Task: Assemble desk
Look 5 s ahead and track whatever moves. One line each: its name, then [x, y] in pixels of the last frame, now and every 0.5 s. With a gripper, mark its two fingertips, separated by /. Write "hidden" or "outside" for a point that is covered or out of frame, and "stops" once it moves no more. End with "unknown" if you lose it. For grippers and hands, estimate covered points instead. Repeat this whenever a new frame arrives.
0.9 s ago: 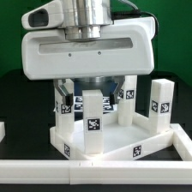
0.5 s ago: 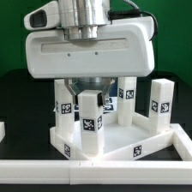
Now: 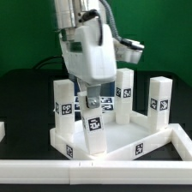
white desk leg: [92, 123] [98, 123] [102, 124] [102, 124] [107, 124] [112, 124] [113, 124] [114, 124] [115, 124] [116, 123] [111, 122]
white desk leg: [64, 110] [65, 111] [65, 111] [65, 111] [66, 113] [69, 113] [69, 113] [69, 113] [69, 113] [70, 112] [70, 110]
white desk leg: [124, 96] [122, 96] [122, 96] [122, 96] [114, 95] [117, 95] [117, 95] [117, 95] [117, 95] [117, 94] [119, 94]
white desk leg: [160, 105] [159, 104] [159, 104] [159, 104] [155, 102] [157, 102] stops
gripper: [88, 103]/[93, 106] [95, 103]/[98, 107] [91, 105]/[120, 108] [86, 105]/[125, 105] [98, 104]/[113, 106] [109, 103]/[111, 107] [101, 102]/[119, 107] [98, 104]/[134, 105] [102, 105]/[137, 104] [119, 103]/[133, 105] [109, 103]/[121, 106]

